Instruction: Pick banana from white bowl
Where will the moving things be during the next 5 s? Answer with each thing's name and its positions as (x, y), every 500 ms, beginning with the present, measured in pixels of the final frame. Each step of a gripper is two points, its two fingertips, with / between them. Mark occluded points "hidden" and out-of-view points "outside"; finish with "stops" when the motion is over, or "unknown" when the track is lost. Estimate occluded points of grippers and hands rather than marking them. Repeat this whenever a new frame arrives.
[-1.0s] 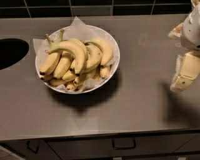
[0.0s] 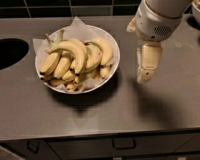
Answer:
robot gripper with beige fingers: (141, 82)/(127, 30) (135, 82)/(127, 32) (112, 81)/(114, 35) (109, 80)/(115, 35) (105, 79)/(114, 35) (80, 76)/(97, 34) (71, 73)/(89, 32) (65, 71)/(88, 34) (61, 69)/(92, 40) (70, 72)/(94, 51) (74, 72)/(93, 55)

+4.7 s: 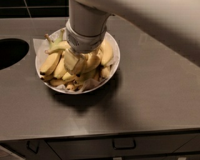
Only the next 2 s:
curved yellow banana: (72, 53) (72, 53) (68, 53) (62, 51) (58, 43)
robot gripper with beige fingers: (72, 73)/(95, 54) (75, 72)/(93, 56) (76, 70)/(88, 57) (75, 64)/(84, 55) (72, 56)/(81, 47)

